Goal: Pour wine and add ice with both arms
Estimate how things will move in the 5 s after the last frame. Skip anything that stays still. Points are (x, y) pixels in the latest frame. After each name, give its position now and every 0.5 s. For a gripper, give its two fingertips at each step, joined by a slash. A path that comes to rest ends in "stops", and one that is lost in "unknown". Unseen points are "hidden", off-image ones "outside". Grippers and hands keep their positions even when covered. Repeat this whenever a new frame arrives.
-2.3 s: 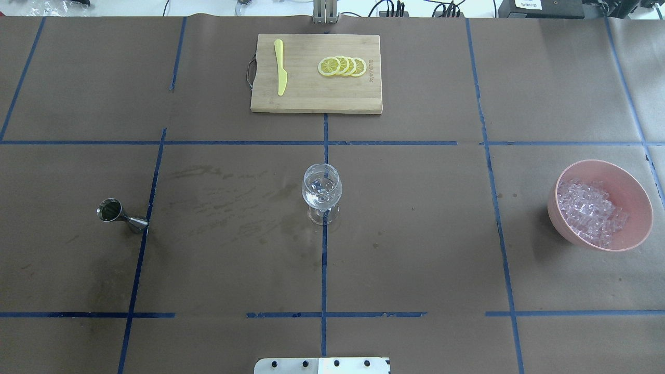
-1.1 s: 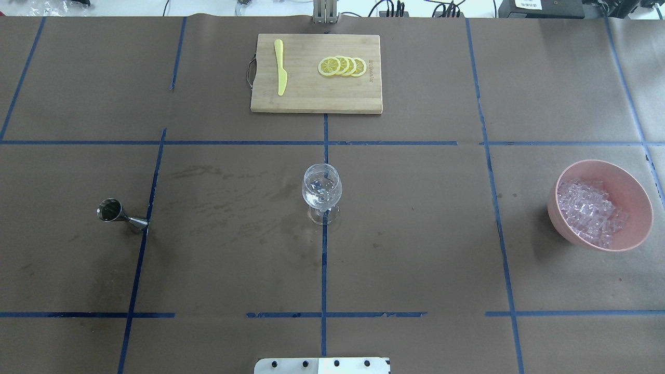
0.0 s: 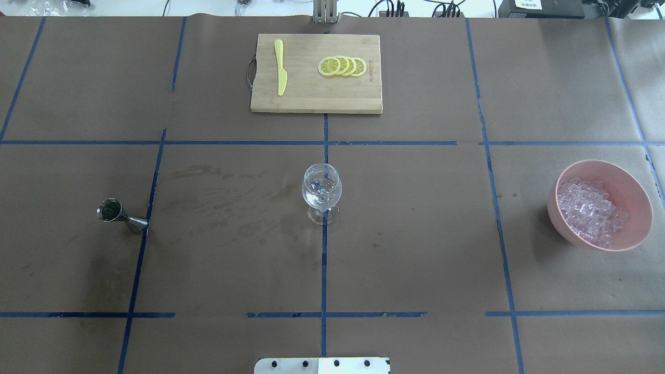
robot's left gripper: outside outside (12, 102)/(48, 117) (66, 140)/(105, 151) (81, 174)/(122, 182) (86, 193)/(128, 200) (99, 204)/(140, 210) (105, 210)/(143, 215) (116, 214)/(141, 217) stops

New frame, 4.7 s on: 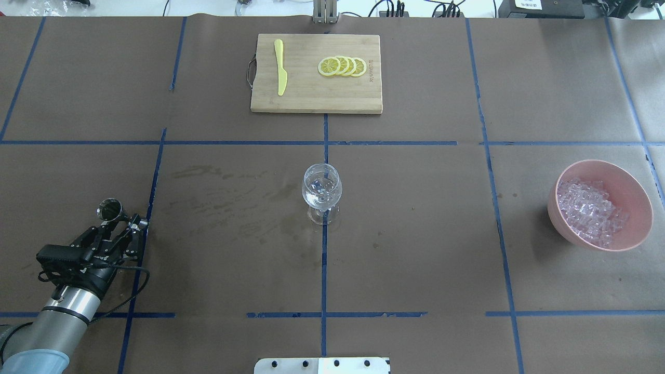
steel jigger: (120, 214) (119, 214) (117, 212) (117, 210) (119, 203) (154, 201) (190, 199) (235, 194) (260, 182) (271, 164) (276, 160)
robot's left gripper: (119, 215)/(138, 217) (117, 213)/(136, 215) (121, 213)/(130, 214) (122, 210)/(131, 211) (126, 202)/(136, 204) (159, 198)/(168, 201) (197, 197)/(206, 201) (237, 193)/(246, 198) (272, 186)/(282, 190) (270, 162)/(280, 166) (270, 156)/(279, 161)

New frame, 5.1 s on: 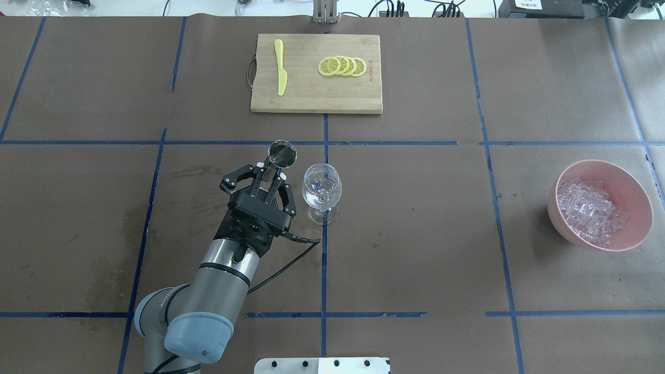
steel jigger: (277, 160) (284, 167) (285, 165) (281, 159) (277, 155) (278, 153) (282, 154) (283, 149) (256, 157) (226, 167) (195, 177)
robot's left gripper: (272, 158)/(282, 163) (277, 163)/(286, 169) (277, 158)/(284, 165) (273, 150)/(279, 157) (270, 144)/(274, 151) (275, 143)/(276, 149) (280, 142)/(279, 149) (282, 138)/(283, 145) (277, 129)/(281, 136) (255, 140)/(261, 147) (197, 161)/(204, 169)

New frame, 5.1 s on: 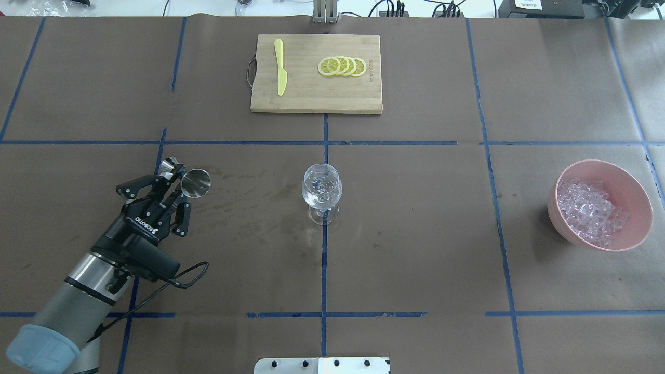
steel jigger: (187, 180) (137, 194) (100, 206) (98, 211) (107, 209) (105, 207) (105, 207) (111, 210) (115, 211) (115, 214) (114, 218)
robot's left gripper: (182, 167)/(190, 175) (126, 191)/(135, 199) (106, 203)/(114, 209) (108, 212)/(115, 216) (116, 209)/(123, 212) (112, 205)/(120, 208) (112, 206)/(120, 209) (118, 209)/(125, 212) (122, 209)/(130, 213) (124, 211)/(132, 214) (123, 211)/(135, 216)

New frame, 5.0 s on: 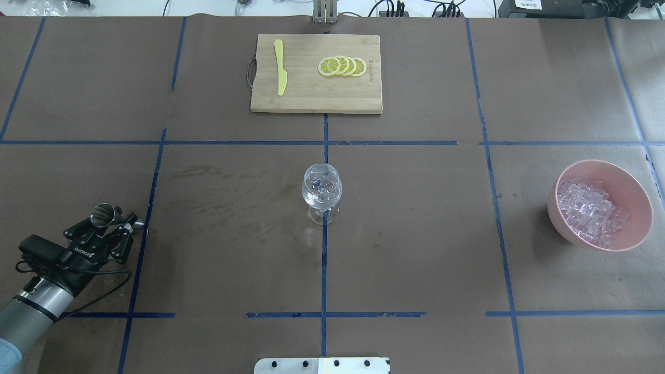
robot's left gripper: (123, 211)/(135, 215) (110, 208)/(140, 221) (89, 195)/(127, 206) (82, 186)/(122, 197) (79, 155)/(117, 170) (36, 97)/(76, 120) outside outside outside outside outside
robot's right gripper: outside outside outside outside outside outside outside outside outside outside (628, 158)/outside

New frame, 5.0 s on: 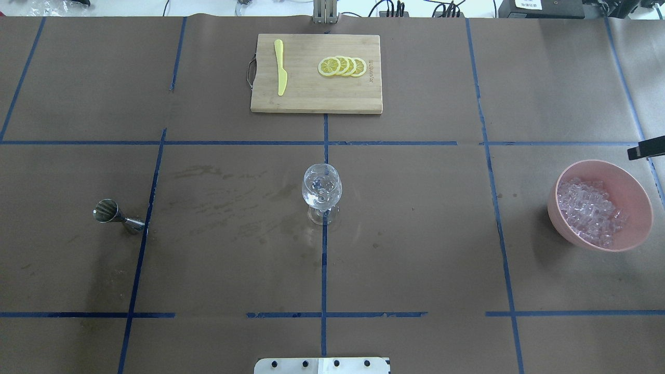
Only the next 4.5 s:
clear ice cube: (581, 209) (581, 209) (581, 209) (581, 209) (581, 209) (579, 206) (566, 195) (507, 169) (421, 147) (351, 154)
robot's right gripper: (631, 157)/outside (590, 180)/(628, 181) (580, 193)/(616, 197) (573, 200)/(602, 205) (573, 208)/(598, 212) (579, 209)/(588, 211) (567, 200)/(576, 200) (503, 171)/(512, 170) (415, 151)/(424, 150) (343, 158)/(353, 157)

